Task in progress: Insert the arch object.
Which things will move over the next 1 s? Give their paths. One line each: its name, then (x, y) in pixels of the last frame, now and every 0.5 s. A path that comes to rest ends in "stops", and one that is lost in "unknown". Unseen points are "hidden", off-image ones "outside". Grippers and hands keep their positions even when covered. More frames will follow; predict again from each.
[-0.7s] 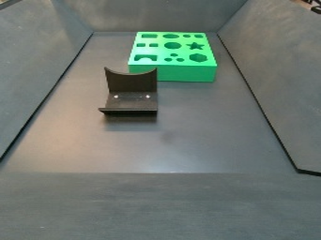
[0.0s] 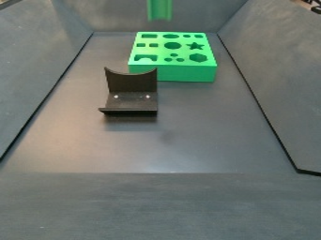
green arch block: (160, 6) (148, 29) (145, 38)

